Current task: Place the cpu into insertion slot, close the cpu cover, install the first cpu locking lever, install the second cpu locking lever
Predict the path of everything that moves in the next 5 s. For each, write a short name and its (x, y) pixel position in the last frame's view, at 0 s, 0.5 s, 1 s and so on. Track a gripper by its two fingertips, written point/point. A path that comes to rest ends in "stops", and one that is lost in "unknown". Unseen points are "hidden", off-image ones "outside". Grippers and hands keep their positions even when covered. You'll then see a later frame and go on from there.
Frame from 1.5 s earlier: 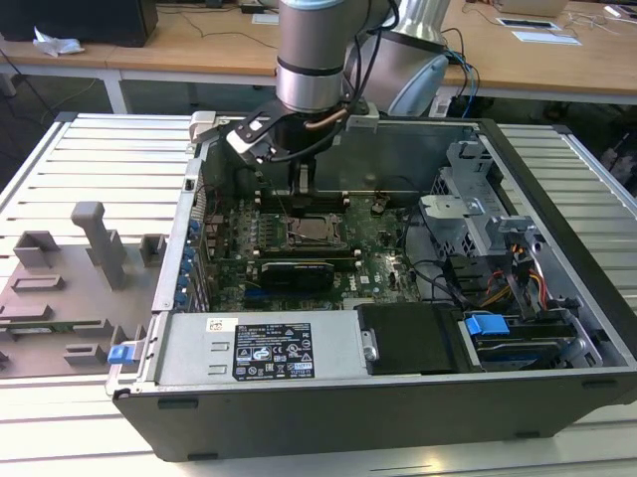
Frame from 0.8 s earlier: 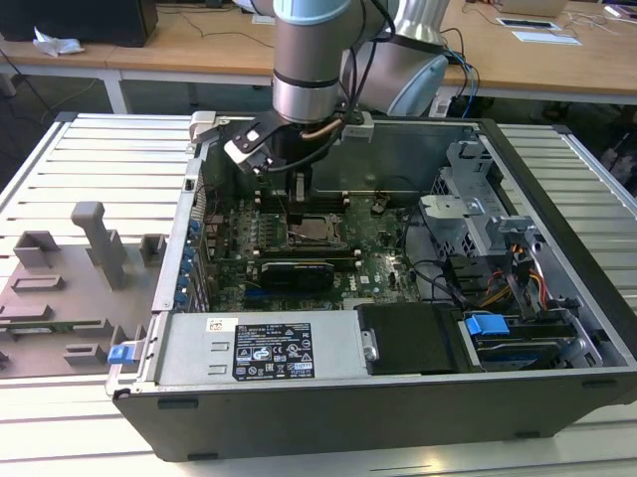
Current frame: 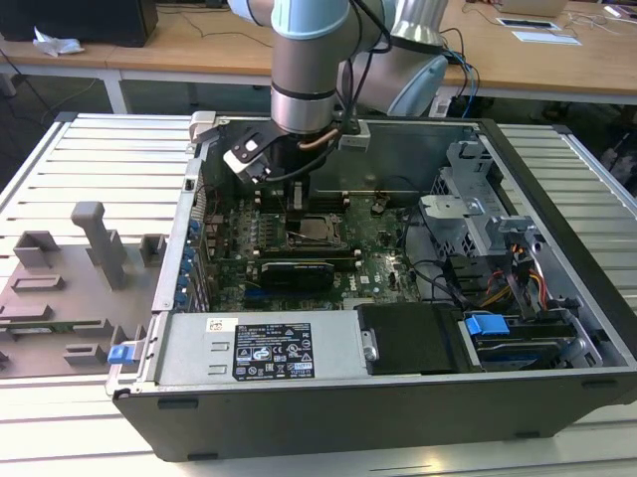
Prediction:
gripper: (293, 230)/(293, 230) (292, 231)/(292, 231) (292, 230)/(292, 230) (300, 229)/(300, 229) (313, 228)/(313, 228) (314, 221)/(314, 221) (315, 202)/(315, 202) (316, 192)/(316, 192) stops

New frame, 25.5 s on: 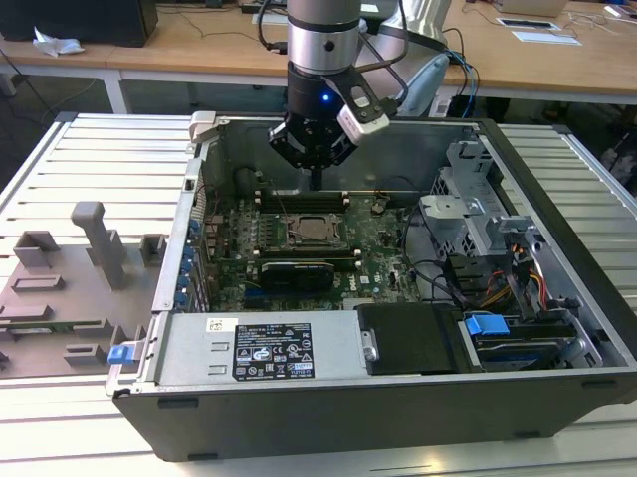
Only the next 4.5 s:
gripper: (316, 188)/(315, 188) (311, 188)/(310, 188) (306, 188)/(305, 188) (301, 188)/(301, 188) (298, 188)/(297, 188) (295, 188)/(295, 189) (293, 189)/(292, 189) (291, 189)/(290, 189) stops

